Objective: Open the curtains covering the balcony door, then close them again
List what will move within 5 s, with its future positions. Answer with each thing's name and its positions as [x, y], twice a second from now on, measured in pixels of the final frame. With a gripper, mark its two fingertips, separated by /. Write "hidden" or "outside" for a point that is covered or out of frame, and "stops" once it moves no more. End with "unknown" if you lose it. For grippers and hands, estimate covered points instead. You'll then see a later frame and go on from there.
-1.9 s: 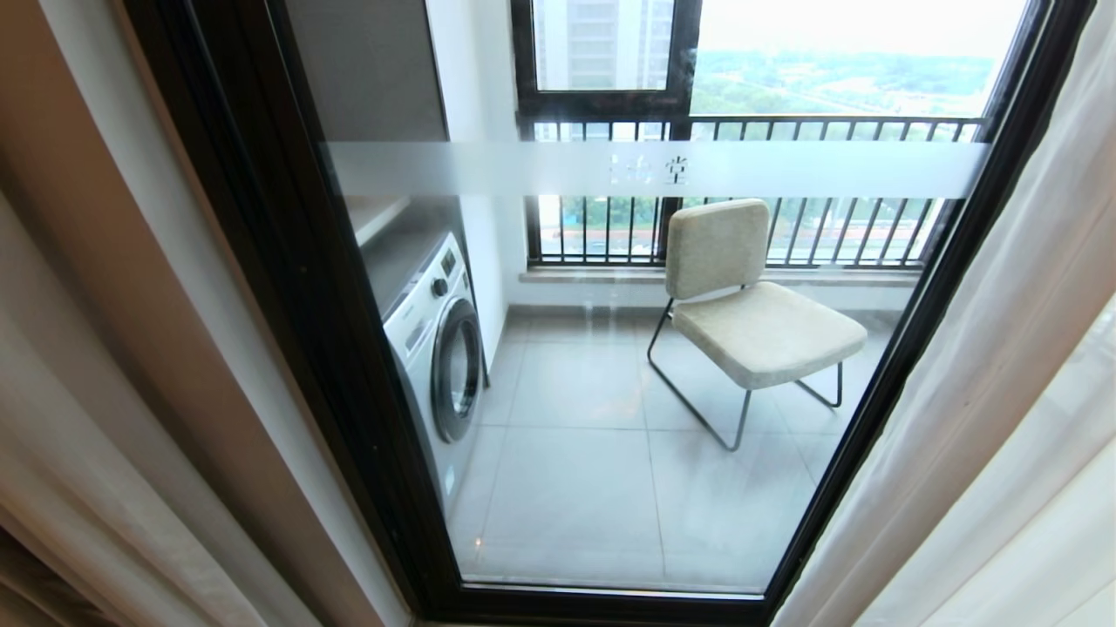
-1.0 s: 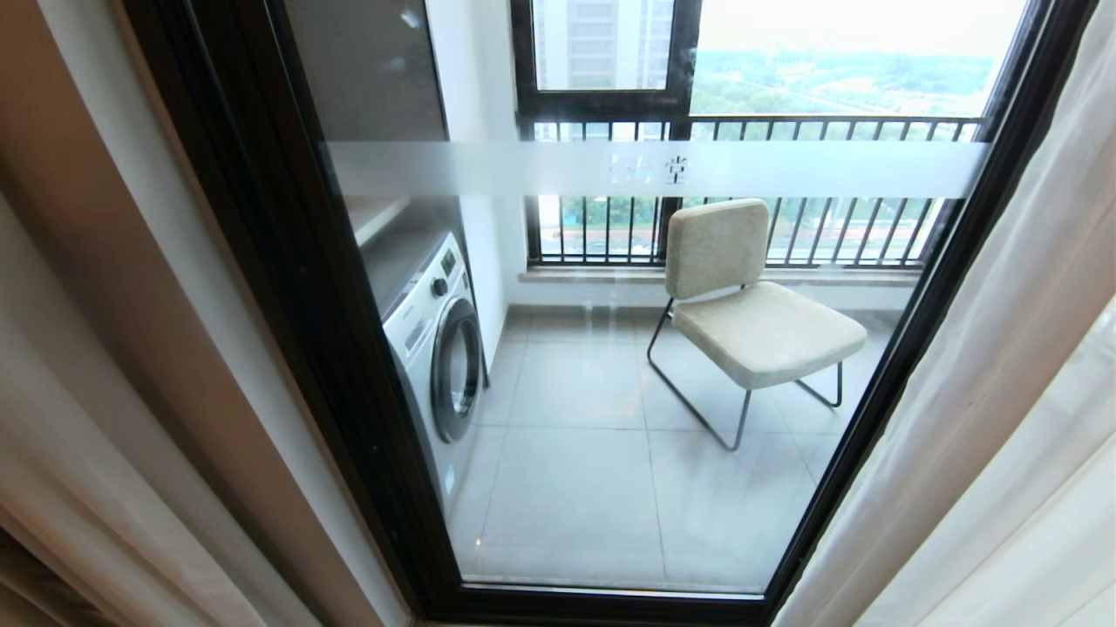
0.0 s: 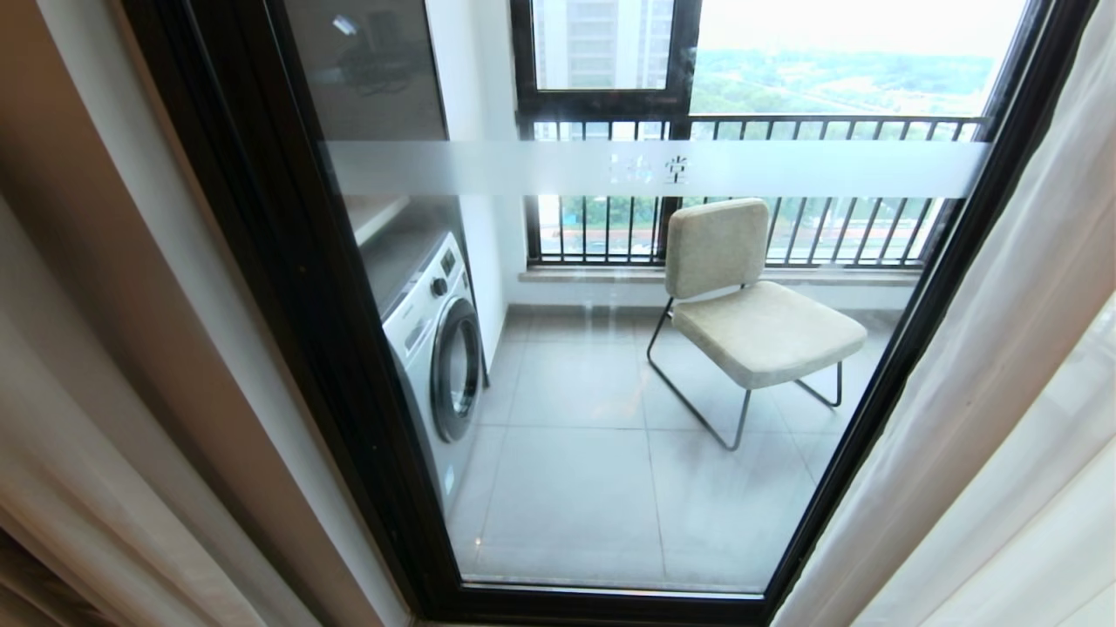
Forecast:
white sheer curtain: [96, 479] [96, 479] [96, 479] [96, 479] [96, 479] [96, 479] [96, 480] [96, 482] [98, 482] [124, 412] [153, 355]

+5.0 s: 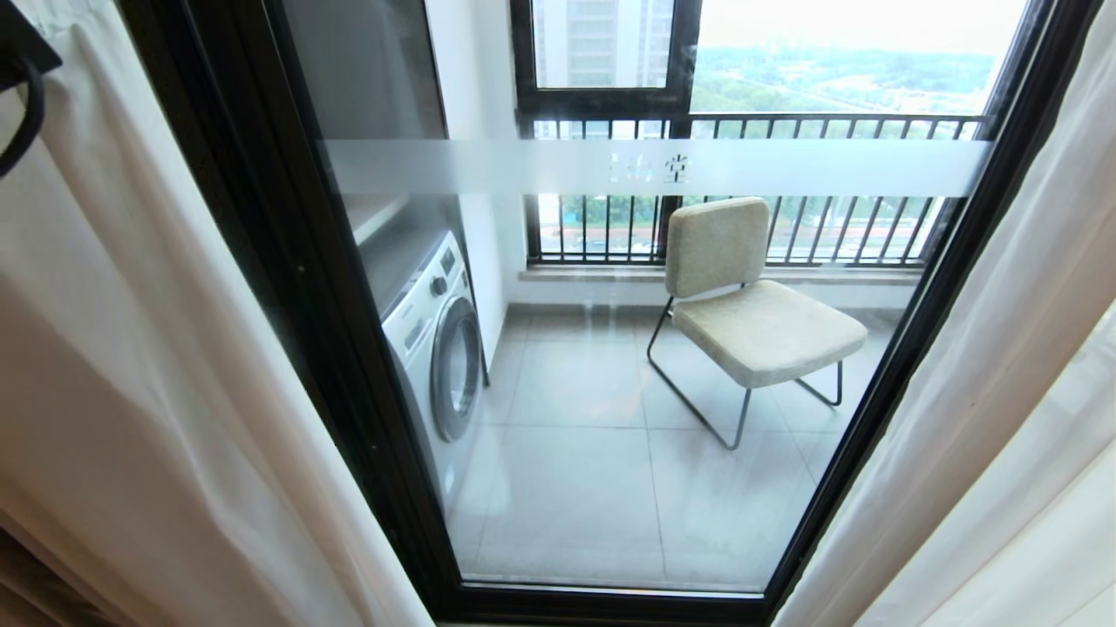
white sheer curtain: [153, 355] [178, 341] [181, 334] [175, 336] [171, 336] [169, 337] [166, 338] [168, 338] [169, 339] [166, 346] [164, 353]
left gripper: outside [166, 7]/[87, 13] [204, 54]/[131, 57] [207, 96]/[165, 93] [201, 93]/[187, 90] [193, 87]/[184, 83] [192, 85]/[185, 82] [191, 85]/[184, 82] [189, 83]/[182, 80] [178, 82]/[171, 79] [172, 79]/[165, 75]

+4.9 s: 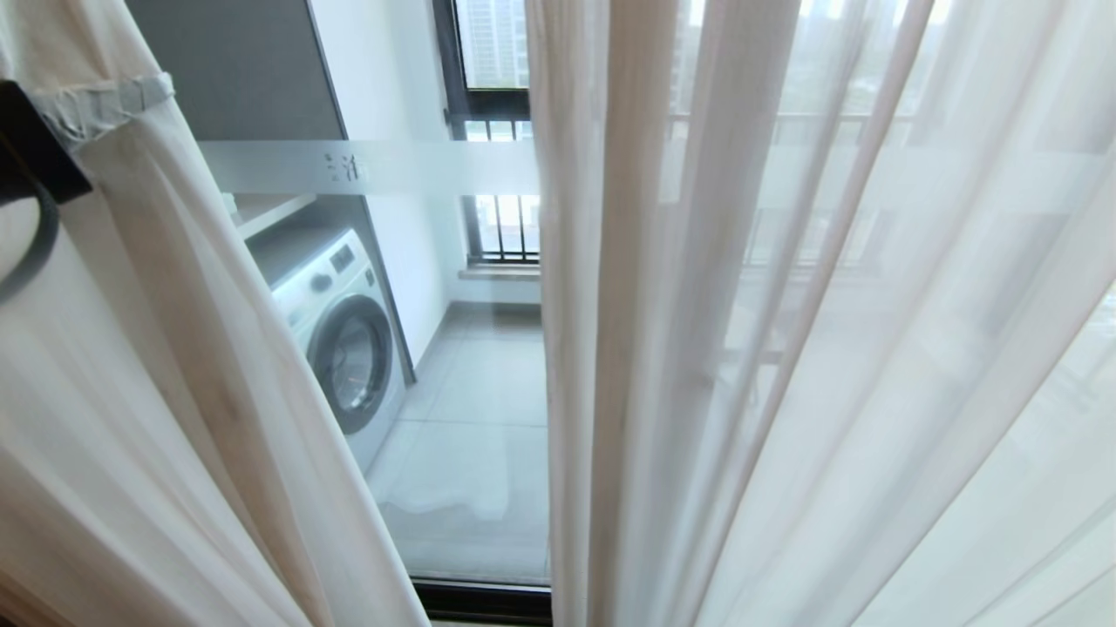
white sheer curtain: [164, 352] [164, 355] [163, 357] [161, 358] [165, 358] [170, 356] [179, 353] [217, 337] [255, 320] [308, 313] [327, 312]
left gripper: [171, 84]/[164, 80] [177, 66]/[170, 63] [171, 52]/[164, 49] [162, 39]/[155, 36] [169, 43]/[162, 40] [180, 52]/[173, 48] [202, 56]/[195, 52] [289, 28]/[282, 26] [377, 0]/[370, 0] [530, 0]/[523, 0] [588, 0]/[581, 0]

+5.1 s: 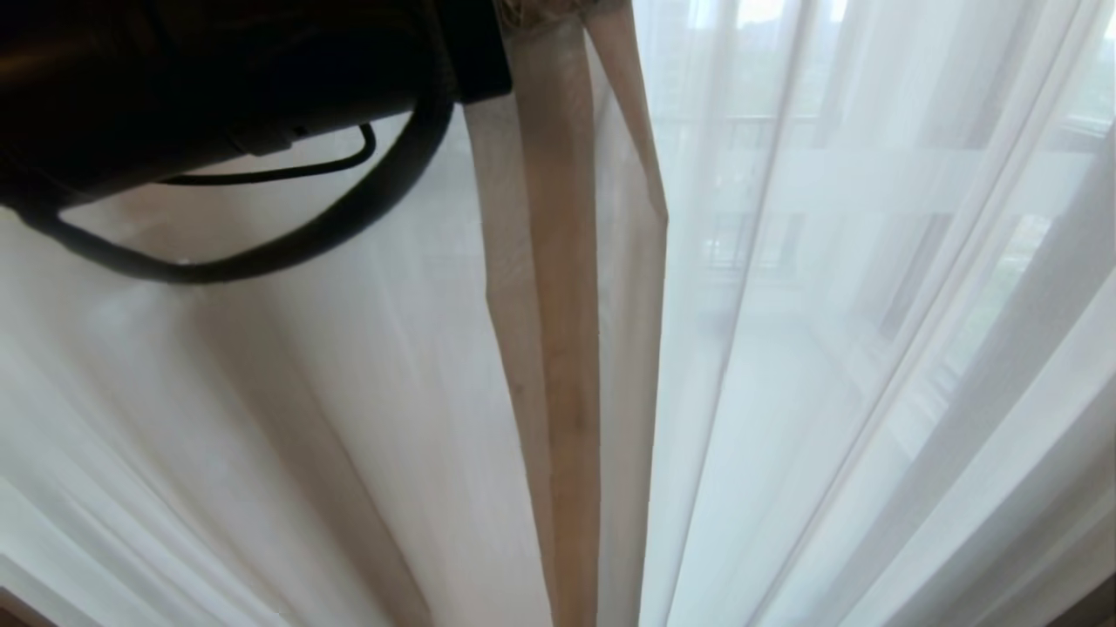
white sheer curtain: [330, 312] [353, 306] [312, 316] [256, 329] [199, 343] [182, 351] [177, 354] [175, 356] [177, 356] [180, 353] [184, 349]
left gripper: [602, 0]/[595, 0] [711, 4]/[702, 1] [598, 12]/[589, 9] [429, 21]/[420, 18] [261, 30]/[251, 27] [210, 62]/[169, 51] [215, 84]/[124, 77] [146, 122]/[31, 116] outside outside outside

